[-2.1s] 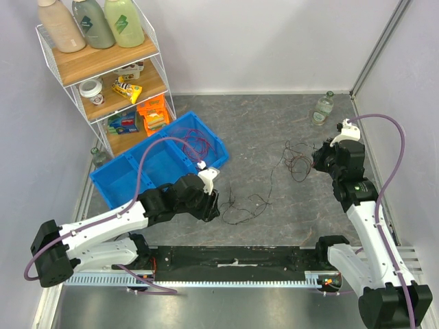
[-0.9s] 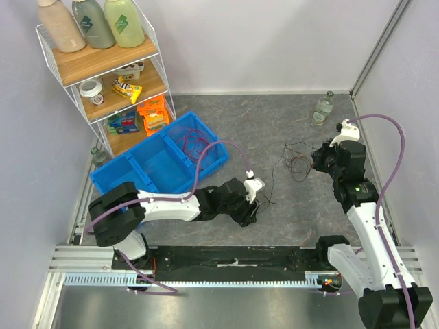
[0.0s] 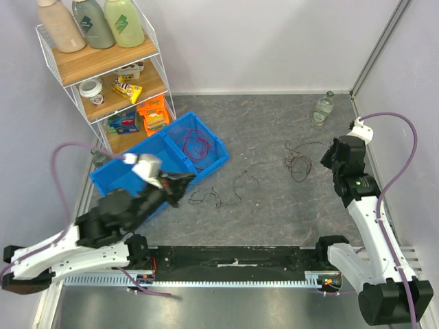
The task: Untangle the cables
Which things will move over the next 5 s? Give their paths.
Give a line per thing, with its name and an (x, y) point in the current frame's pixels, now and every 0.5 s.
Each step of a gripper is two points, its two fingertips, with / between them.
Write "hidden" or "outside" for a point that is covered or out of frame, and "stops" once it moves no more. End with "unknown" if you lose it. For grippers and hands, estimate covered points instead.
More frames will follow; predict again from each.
thin black cable: (223, 194) (209, 191) (195, 177) (168, 176) (151, 175) (139, 183) (130, 174) (129, 172) (148, 178) (167, 184) (178, 188)
thin black cable: (285, 156) (274, 156) (275, 157) (286, 150) (296, 147) (309, 144) (289, 141) (274, 138) (270, 143) (267, 149) (264, 153)
robot's left gripper: (197, 174)/(197, 174) (181, 166)/(181, 166) (144, 163)/(144, 163) (83, 166)/(83, 166) (59, 174)/(59, 174) (31, 180)/(31, 180) outside (15, 177)/(15, 177) (135, 174)/(135, 174) (140, 173)/(140, 173) (145, 172)/(145, 172)
robot's right gripper: (330, 153)/(330, 153) (293, 159)/(293, 159) (325, 158)/(325, 158) (341, 151)/(341, 151) (352, 146)/(352, 146) (380, 130)/(380, 130) (383, 123)/(383, 123) (357, 107)/(357, 107) (336, 144)/(344, 146) (276, 147)/(297, 144) (216, 200)/(223, 187)

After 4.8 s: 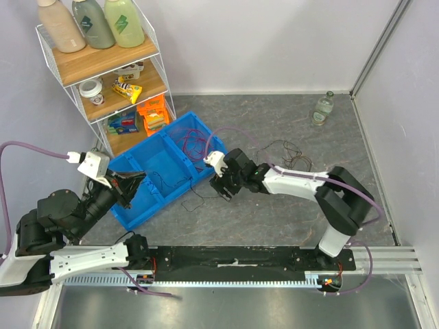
thin black cable: (180, 188) (179, 185) (184, 177) (211, 160) (215, 188) (215, 188) (215, 188) (216, 188) (217, 188) (213, 183) (179, 168)
thin black cable: (264, 153) (267, 153) (276, 152) (280, 152) (281, 152) (282, 154) (283, 155) (283, 155) (283, 155) (284, 155) (302, 157)
robot's left gripper: (146, 172)/(146, 172) (142, 172)/(142, 172) (146, 176)/(146, 176) (163, 180)/(180, 190) (195, 161)/(215, 174) (196, 146)/(209, 147) (204, 153)/(212, 156) (216, 162)/(222, 167) (213, 161)/(223, 166) (208, 151)/(208, 151) (163, 137)/(163, 137)
robot's right gripper: (220, 194)/(228, 181) (209, 201)/(210, 196) (228, 184)/(228, 184) (241, 170)/(241, 170) (238, 185)/(238, 185) (238, 187)/(238, 187) (236, 189)/(236, 189) (238, 190)/(238, 190) (238, 191)/(238, 191) (240, 188)/(240, 188) (314, 156)/(314, 156)

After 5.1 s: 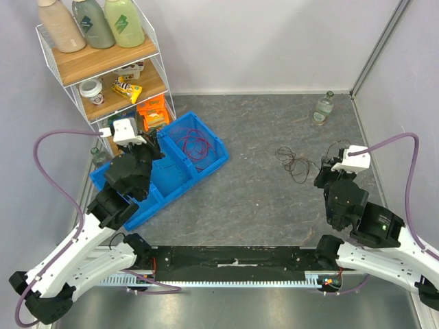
thin black cable: (168, 163) (159, 144) (165, 163) (165, 164) (167, 153) (170, 161) (169, 160) (169, 161) (169, 155) (165, 148) (156, 150)
thin black cable: (307, 157) (328, 151) (321, 145) (310, 143) (301, 141) (297, 170) (305, 191) (306, 192) (310, 191) stops
robot's left gripper: (154, 128)/(154, 128) (143, 114)/(143, 114) (156, 149)/(156, 149) (152, 169)/(168, 159) (154, 166)/(173, 155) (157, 175)/(174, 167) (157, 176)/(173, 170) (156, 179)/(172, 173) (156, 185)/(173, 180) (165, 209)/(181, 202) (165, 203)/(174, 220)
robot's right gripper: (324, 157)/(324, 157) (325, 159)/(325, 159) (313, 158)/(313, 158) (303, 159)/(303, 159) (293, 158)/(293, 158) (262, 174)/(262, 174) (232, 169)/(246, 161) (177, 175)/(184, 163) (166, 144)/(166, 144) (162, 102)/(162, 102) (159, 119)/(159, 119)

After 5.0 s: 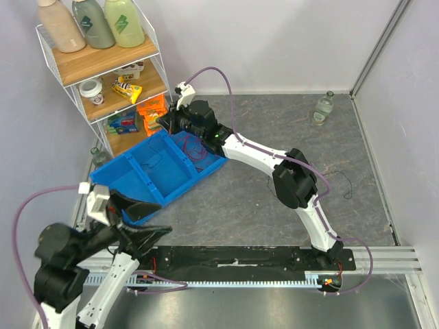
thin black cable: (155, 150) (152, 150) (158, 164) (162, 167) (166, 170) stops
thin black cable: (310, 191) (310, 191) (310, 191) (310, 191) (310, 191) (294, 191) (274, 192) (233, 197) (204, 212) (202, 204) (194, 197)
robot's left gripper: (163, 204)/(172, 223) (130, 194)/(145, 220) (138, 182)/(155, 202) (140, 182)/(157, 201) (158, 177)/(173, 191) (176, 173)/(188, 185) (177, 177)/(187, 191) (192, 177)/(200, 189) (188, 163)/(197, 184) (209, 192)/(207, 213) (212, 184)/(214, 186)
robot's right gripper: (159, 120)/(159, 120) (160, 131)/(160, 131) (173, 147)/(173, 147) (163, 158)/(168, 156) (231, 159)/(249, 154) (309, 176)/(328, 186) (290, 191)/(290, 191) (221, 178)/(221, 178) (205, 196)/(205, 196) (204, 183)/(204, 183) (198, 170)/(198, 170)

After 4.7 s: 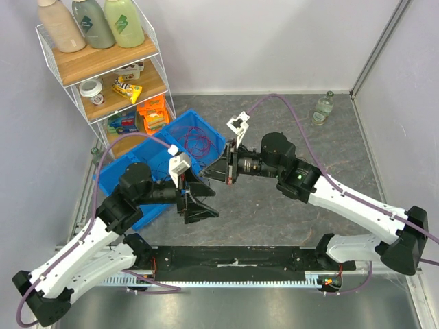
thin black cable: (202, 188) (187, 205) (182, 180) (166, 165) (169, 169) stops
thin brown cable: hidden (294, 166) hidden hidden hidden hidden hidden (289, 162) (274, 162) (251, 162) (242, 176)
robot's left gripper: (215, 193)/(218, 211) (202, 173)/(202, 173) (170, 144)/(170, 144) (148, 120)/(148, 120) (158, 135)/(158, 135) (157, 154)/(171, 148) (164, 154)/(182, 145) (198, 168)/(209, 171) (225, 204)/(234, 211) (219, 187)/(229, 194) (220, 177)/(231, 190)
robot's right gripper: (199, 173)/(199, 173) (206, 168)/(220, 163) (250, 155)/(270, 152) (251, 161)/(271, 158) (250, 165)/(270, 161) (251, 171)/(270, 167) (249, 172)/(269, 169) (292, 164)/(312, 170) (279, 167)/(279, 167) (257, 164)/(257, 164) (247, 178)/(247, 178)

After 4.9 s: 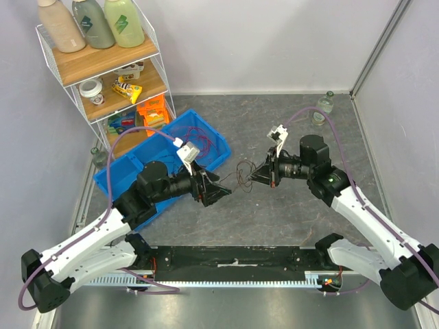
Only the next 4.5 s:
thin brown cable: (242, 175) (239, 182) (220, 211) (211, 206) (209, 204) (208, 210) (210, 199) (200, 177) (158, 180) (195, 178)
robot's left gripper: (220, 177)/(230, 189) (228, 187)/(228, 187) (219, 189)/(219, 189) (211, 181)/(211, 181) (209, 177)/(209, 177) (207, 175)/(207, 175) (191, 176)/(191, 176) (114, 165)/(114, 165) (60, 164)/(60, 164) (153, 161)/(153, 161)
robot's right gripper: (247, 177)/(247, 177) (245, 181)/(245, 181) (231, 171)/(238, 167) (231, 191)/(240, 182) (221, 214)/(228, 207) (206, 224)/(213, 218) (222, 197)/(223, 197) (271, 175)/(271, 175) (288, 172)/(289, 172) (256, 179)/(256, 179)

